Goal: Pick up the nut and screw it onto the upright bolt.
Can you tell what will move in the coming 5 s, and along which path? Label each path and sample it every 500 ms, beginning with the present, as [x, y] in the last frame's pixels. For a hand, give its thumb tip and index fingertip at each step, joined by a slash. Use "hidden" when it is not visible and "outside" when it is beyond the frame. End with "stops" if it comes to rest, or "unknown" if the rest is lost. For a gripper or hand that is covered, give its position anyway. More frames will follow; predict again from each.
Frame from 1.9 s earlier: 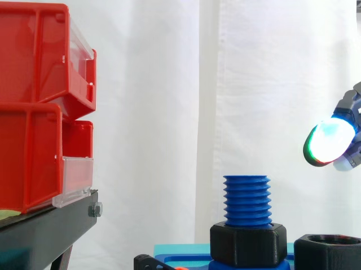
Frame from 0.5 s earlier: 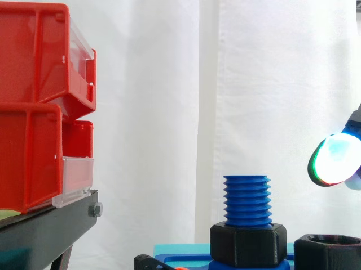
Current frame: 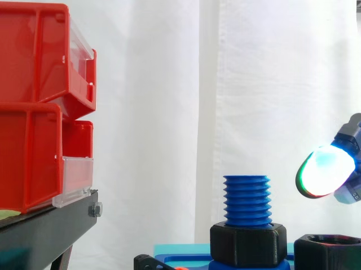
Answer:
five-fingered robot hand: [360, 188]/[310, 190] [360, 194]/[302, 194] [360, 195]/[298, 193] [360, 205]/[295, 202] [360, 205]/[293, 201] [360, 205]/[294, 200] [360, 208]/[294, 203] [360, 233]/[293, 228] [360, 242]/[292, 237] [360, 245]/[294, 240] [360, 248]/[296, 244]

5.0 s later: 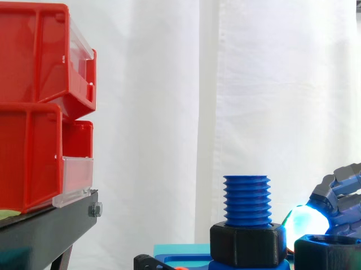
black hex nut: [331, 254] [329, 254] [327, 254] [326, 254] [325, 253] [324, 253] stops
five-fingered robot hand: [360, 248]/[296, 244] [360, 248]/[300, 246] [360, 246]/[300, 245] [360, 246]/[300, 245] [360, 246]/[300, 245] [360, 246]/[301, 244] [359, 241]/[298, 240] [356, 237]/[296, 236] [354, 232]/[293, 232] [353, 240]/[294, 238] [351, 242]/[294, 240]

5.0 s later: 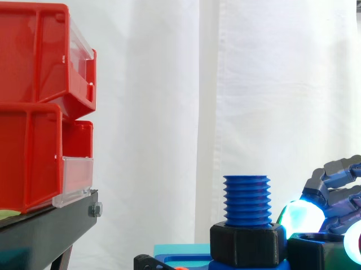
black hex nut: [322, 253] [320, 252] [319, 251] [318, 251] [318, 251] [316, 251] [318, 251] [324, 250] [331, 191] [322, 110] [298, 105]
five-fingered robot hand: [351, 242]/[294, 240] [352, 247]/[296, 244] [351, 249]/[295, 244] [350, 248]/[296, 244] [349, 244]/[296, 244] [344, 253]/[286, 245] [343, 255]/[287, 245] [353, 246]/[292, 247] [359, 178]/[291, 200] [345, 91]/[281, 127] [322, 89]/[258, 121]

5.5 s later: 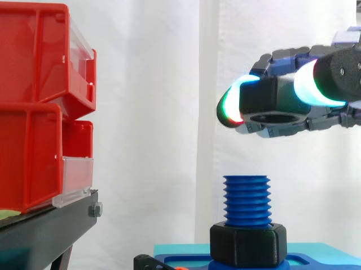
black hex nut: [275, 101] [261, 114] [252, 128] [252, 137] [254, 142] [254, 146] [253, 142] [251, 136] [252, 140] [254, 147] [254, 148]
five-fingered robot hand: [300, 86]/[235, 115] [285, 102]/[222, 126] [275, 117]/[214, 137] [276, 129]/[214, 146] [277, 133]/[214, 150] [278, 138]/[215, 154] [277, 134]/[213, 150] [275, 127]/[211, 144] [276, 132]/[212, 147] [279, 139]/[214, 153] [279, 140]/[214, 154]

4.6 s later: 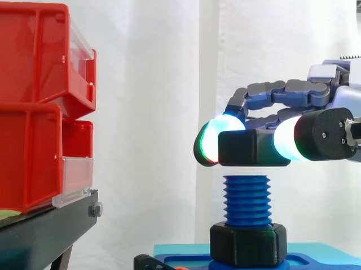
black hex nut: [254, 148] [254, 148] [254, 147] [249, 161] [244, 174] [246, 170] [248, 166] [249, 163] stops
five-fingered robot hand: [279, 140]/[214, 154] [279, 140]/[214, 154] [279, 140]/[213, 154] [268, 150]/[203, 172] [257, 161]/[193, 190] [260, 155]/[194, 178] [263, 148]/[195, 167] [264, 141]/[196, 161] [262, 134]/[195, 163] [260, 127]/[195, 164] [252, 37]/[169, 143]

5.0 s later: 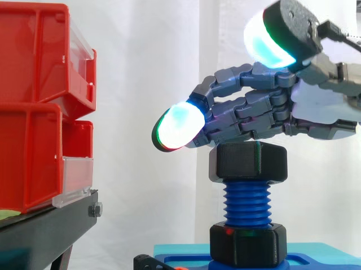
black hex nut: [248, 162] [248, 162] [249, 164] [249, 166] [250, 167] [251, 168] [252, 170] [251, 171] [250, 173] stops
five-fingered robot hand: [252, 37]/[169, 143] [254, 16]/[172, 145] [268, 22]/[182, 156] [278, 30]/[190, 166] [276, 44]/[189, 167] [275, 59]/[187, 169] [273, 73]/[188, 171] [273, 84]/[198, 175] [274, 95]/[208, 179] [275, 100]/[212, 177] [280, 81]/[197, 154]

